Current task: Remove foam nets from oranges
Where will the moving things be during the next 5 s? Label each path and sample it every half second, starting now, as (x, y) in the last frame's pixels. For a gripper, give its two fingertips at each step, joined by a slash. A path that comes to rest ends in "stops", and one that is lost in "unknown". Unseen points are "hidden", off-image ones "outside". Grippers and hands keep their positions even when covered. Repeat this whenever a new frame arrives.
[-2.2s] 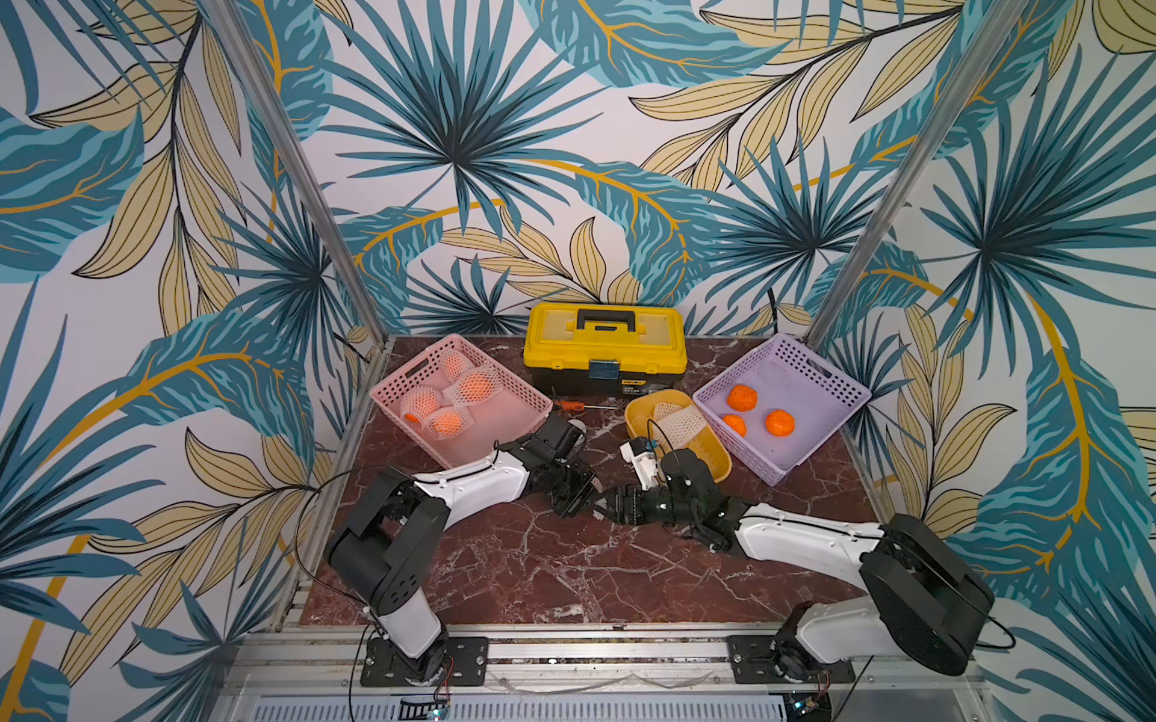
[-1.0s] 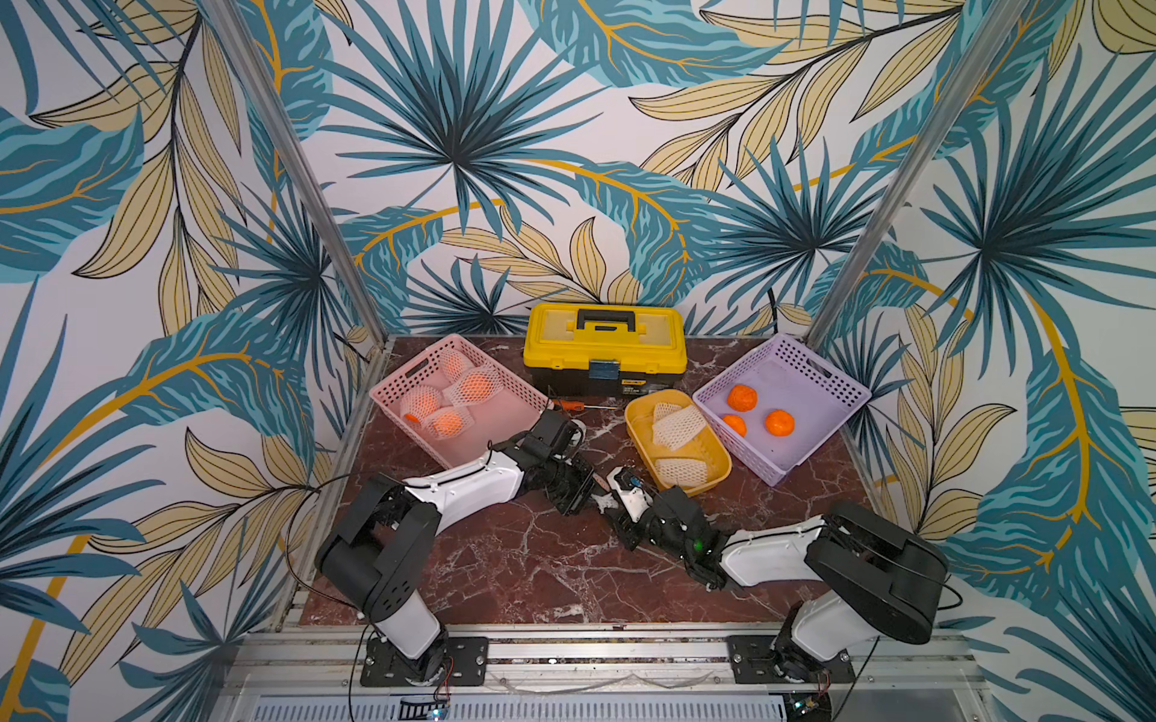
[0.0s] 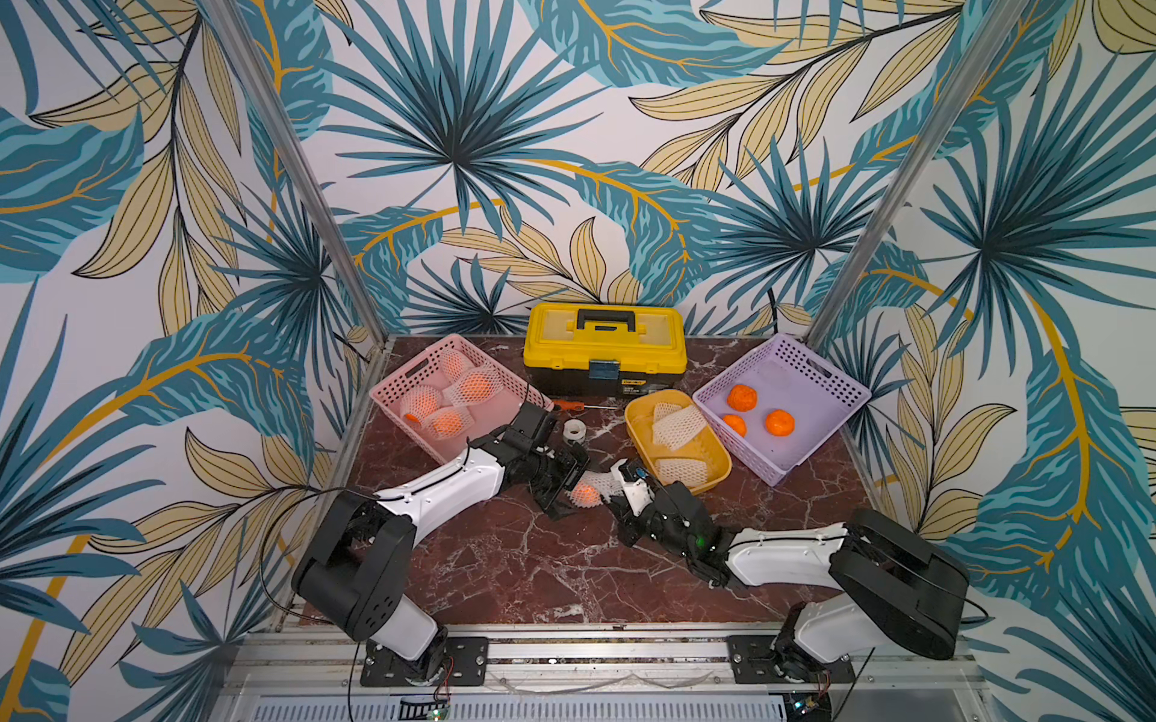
orange: (585, 493) (591, 496) (585, 505) (585, 502) (587, 496) (583, 494) (572, 494) (562, 493) stops
white foam net: (594, 489) (596, 495) (592, 502) (598, 496) (601, 495) (608, 488) (625, 473) (641, 458) (654, 447) (666, 437) (670, 434)
robot's left gripper: (579, 509)/(604, 471) (591, 506)/(605, 485) (600, 496)/(601, 495) (602, 493)/(603, 492) (603, 493)/(604, 492) (607, 492)/(608, 490) (592, 502)/(614, 465) (575, 497)/(601, 458) (552, 486)/(585, 453) (544, 490)/(580, 460) (596, 448)/(630, 418)
robot's right gripper: (602, 498)/(603, 497) (602, 502)/(603, 501) (599, 506)/(601, 505) (595, 506)/(607, 497) (594, 514)/(623, 488) (596, 497)/(609, 486) (602, 486)/(604, 485) (629, 462)/(631, 462) (674, 424)/(683, 426) (658, 417)/(673, 430) (654, 410)/(679, 432)

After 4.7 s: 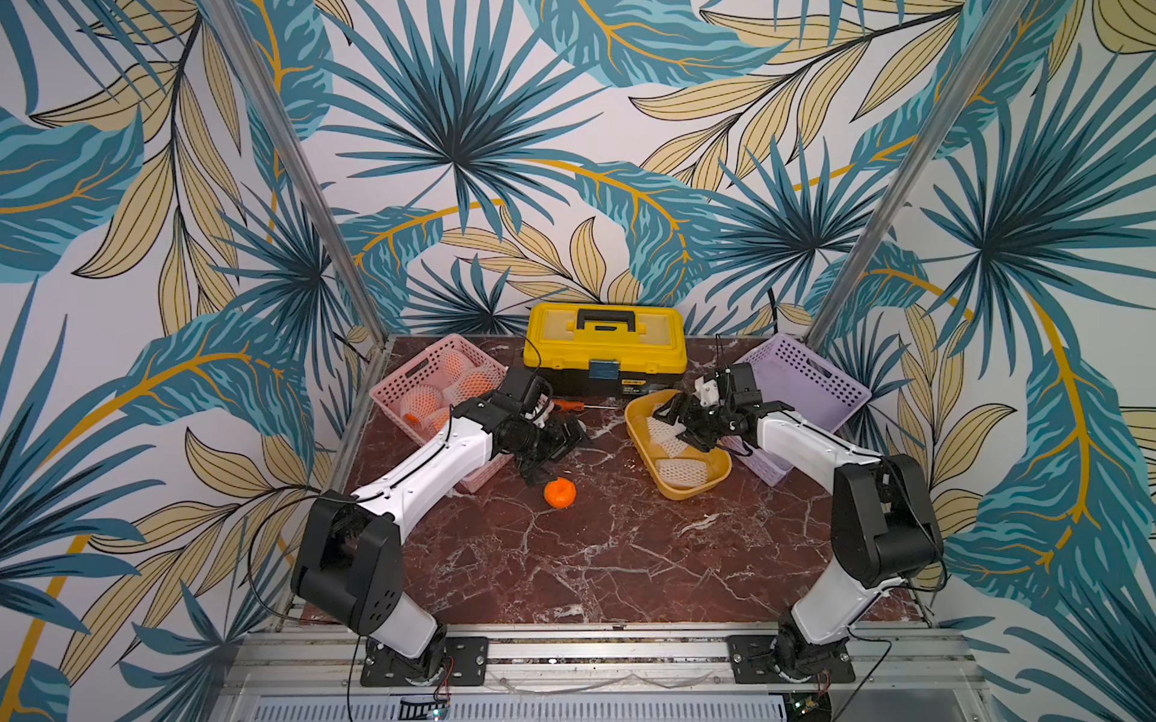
orange: (560, 493) (560, 493) (560, 493) (560, 493) (560, 493) (560, 493) (578, 478) (624, 441) (669, 403) hidden hidden
robot's left gripper: (559, 476)/(594, 446) (613, 448)/(639, 416) (644, 436)/(655, 411) (650, 432)/(661, 404) (620, 418)/(638, 383) (545, 401)/(572, 367) (452, 420)/(494, 393) (415, 443)/(456, 413) (428, 444)/(467, 413) (439, 443)/(476, 412) (444, 441)/(480, 410)
robot's right gripper: (654, 415)/(676, 434) (656, 415)/(675, 435) (657, 405)/(667, 428) (658, 405)/(668, 428) (664, 416)/(677, 433) (570, 480)/(602, 469) (548, 503)/(582, 481) (553, 496)/(577, 482) (643, 412)/(671, 413) (761, 387)/(782, 404) (765, 370)/(792, 392)

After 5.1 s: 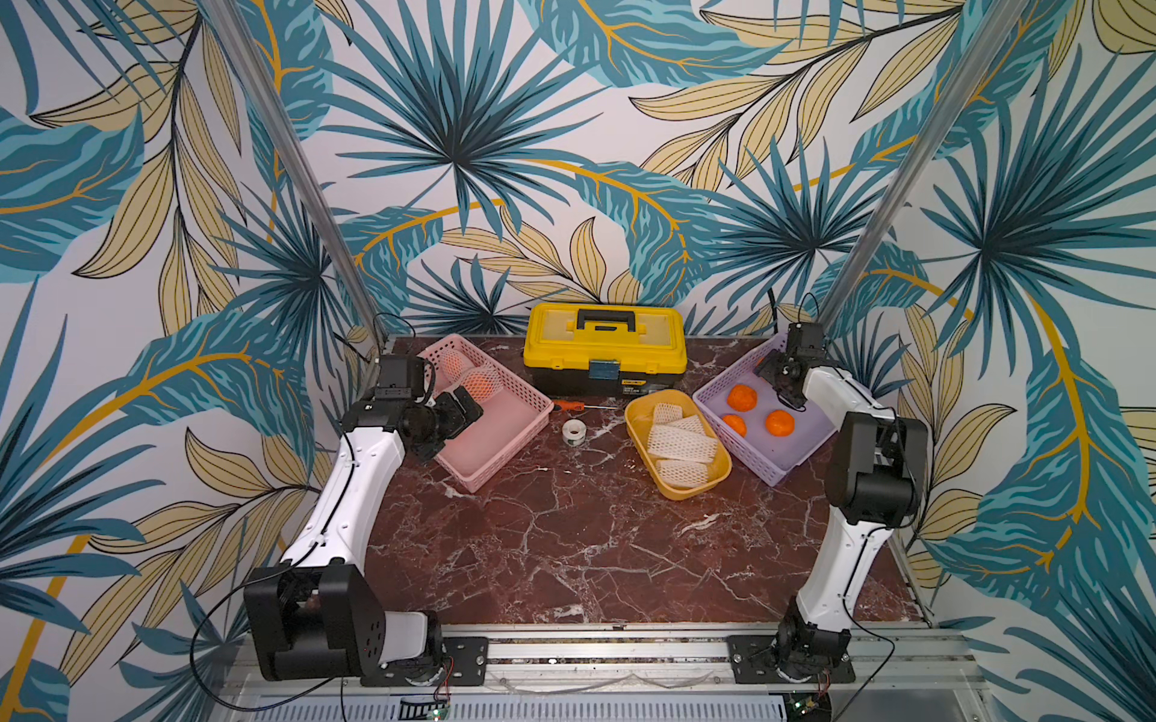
orange: hidden hidden (446, 424) (446, 424) (447, 424) (450, 422) (452, 421) hidden (566, 478) (586, 512) (587, 514)
white foam net: hidden hidden (448, 424) (448, 424) (448, 424) (450, 422) (452, 421) hidden (570, 478) (588, 512) (589, 514)
robot's left gripper: (444, 441)/(480, 410) (442, 441)/(477, 410) (432, 422)/(466, 403) (430, 421)/(468, 408) (434, 432)/(470, 417) (440, 432)/(468, 418) (443, 432)/(466, 420) (470, 414)/(495, 399) (565, 486)/(593, 483) (568, 511)/(609, 511) (560, 496)/(606, 491)
robot's right gripper: (764, 369)/(791, 391) (678, 376)/(707, 389) (570, 488)/(595, 470) (574, 486)/(600, 465) (577, 482)/(603, 461) (577, 484)/(603, 463) (577, 485)/(603, 464) (588, 473)/(618, 456) (635, 446)/(665, 442) (636, 466)/(666, 463) (630, 483)/(658, 478)

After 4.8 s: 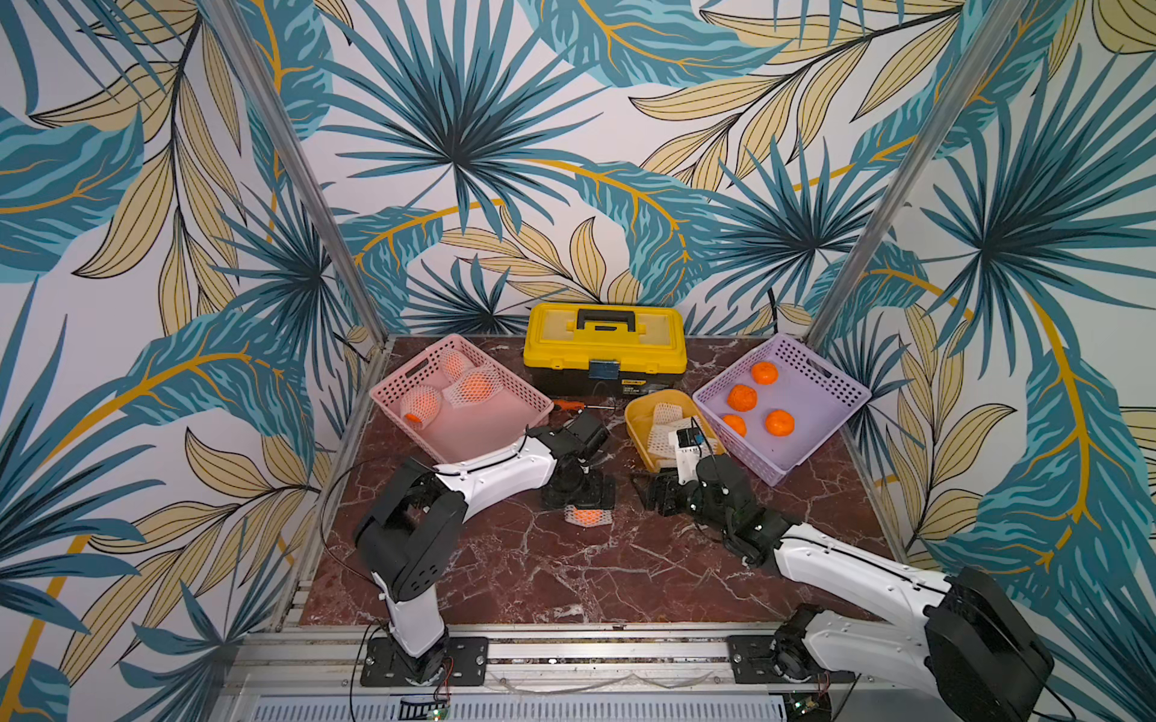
orange: (587, 514) (587, 513) (587, 512) (587, 511) (582, 509) (576, 509) (577, 504) (581, 502) (581, 492) stops
white foam net: (589, 514) (589, 513) (589, 512) (589, 511) (583, 509) (579, 506) (580, 501) (583, 500) stops
robot's left gripper: (566, 507)/(611, 506) (561, 485)/(585, 478) (566, 511)/(585, 507) (566, 516)/(583, 513) (558, 518)/(574, 515) (550, 513)/(575, 504) (571, 503)/(596, 474) (576, 512)/(598, 481) (579, 509)/(589, 494) stops
robot's right gripper: (631, 477)/(660, 472) (614, 504)/(635, 498) (599, 515)/(618, 511) (591, 511)/(609, 507) (585, 508)/(597, 506) (585, 501)/(587, 500) (583, 502)/(584, 502) (581, 500)/(582, 499) (574, 509)/(575, 508) (574, 509)/(595, 493) (580, 518)/(605, 491)

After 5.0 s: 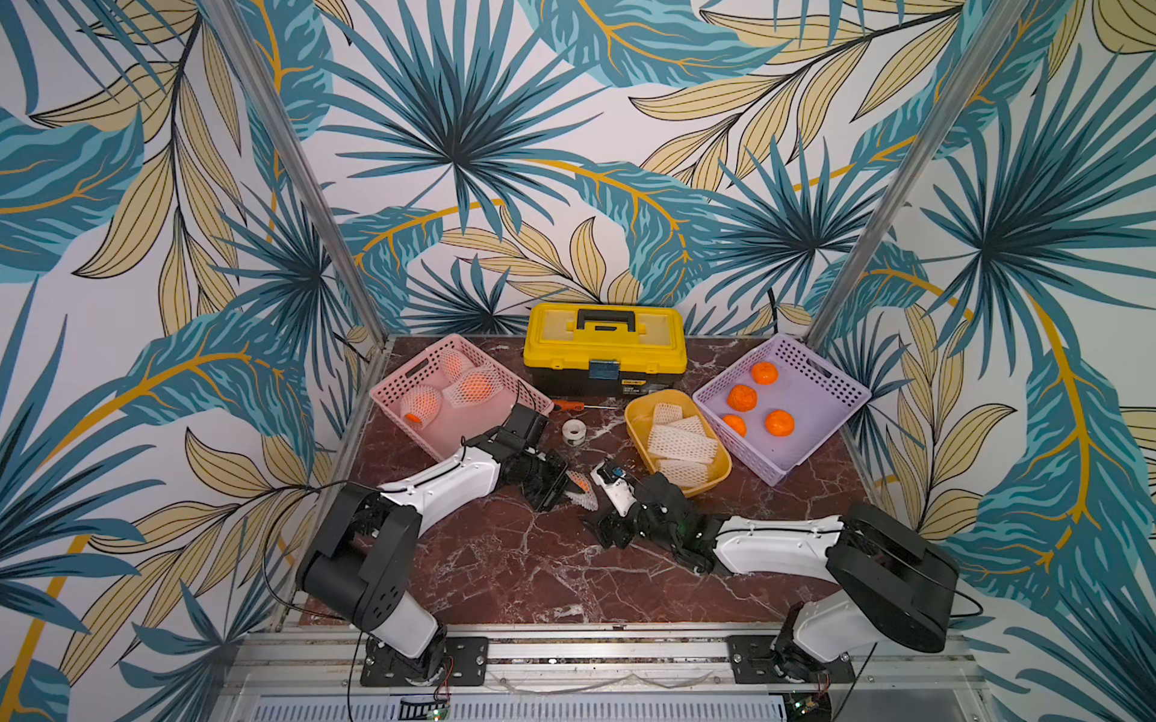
white foam net: (583, 491) (583, 486) (582, 481) (612, 462) (686, 421) (766, 406) (800, 401) stops
robot's left gripper: (580, 495)/(583, 492) (583, 494)/(585, 491) (581, 500)/(591, 485) (564, 479)/(590, 441) (520, 421)/(554, 393) (482, 444)/(527, 429) (482, 444)/(527, 430) (481, 444)/(526, 429) (475, 442)/(520, 427) (453, 438)/(500, 421) (451, 439)/(498, 421)
robot's right gripper: (580, 518)/(605, 491) (582, 497)/(598, 482) (583, 496)/(588, 490) (593, 485)/(596, 482) (681, 432)/(687, 432) (768, 386)/(773, 395) (789, 363)/(796, 390) (798, 356)/(812, 390) (666, 356)/(700, 363) (570, 464)/(605, 445) (570, 466)/(605, 450)

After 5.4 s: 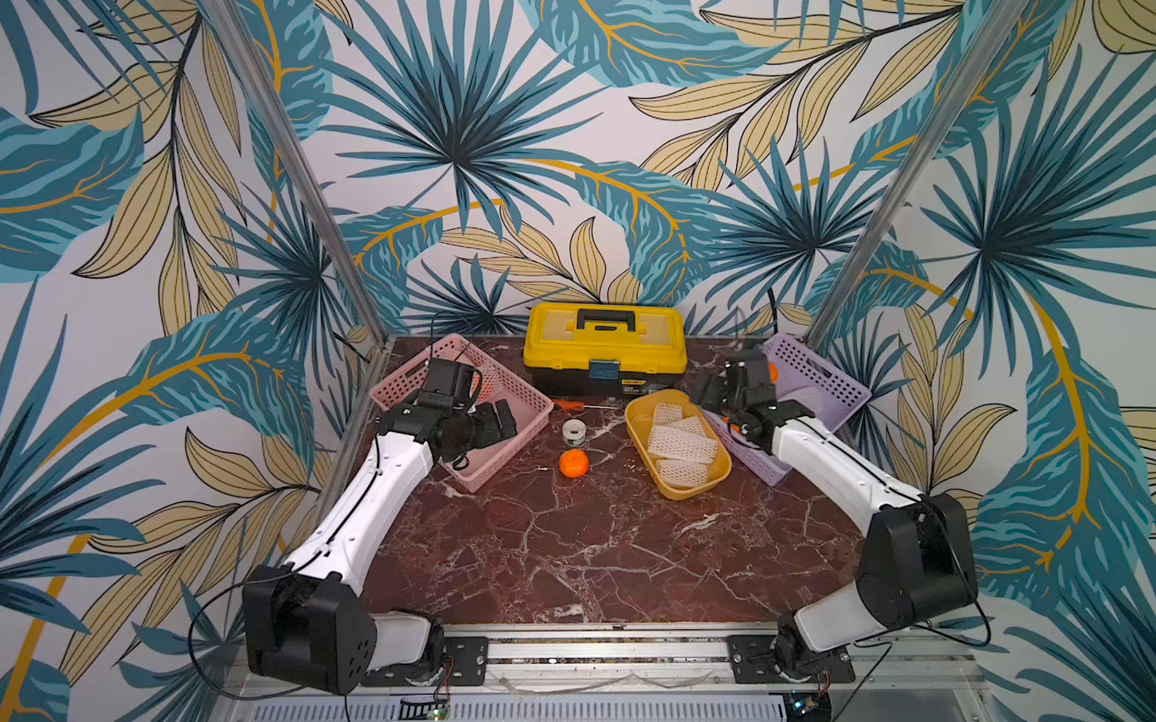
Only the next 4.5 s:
white foam net: (802, 403) (802, 403) (799, 403) (791, 401) (740, 406) (679, 412) (667, 418) stops
robot's left gripper: (470, 442)/(514, 424) (495, 452)/(536, 436) (498, 452)/(539, 436) (497, 452)/(538, 436) (493, 450)/(535, 434) (491, 449)/(533, 433) (491, 449)/(533, 433) (488, 448)/(530, 432) (468, 438)/(512, 421) (457, 439)/(502, 419)
robot's right gripper: (697, 384)/(735, 398) (794, 377)/(819, 406) (790, 385)/(809, 409) (795, 402)/(796, 403) (727, 367)/(727, 368) (666, 398)/(671, 404) (666, 405)/(688, 421) (653, 402)/(684, 408) (574, 462)/(607, 447) (557, 461)/(588, 445)

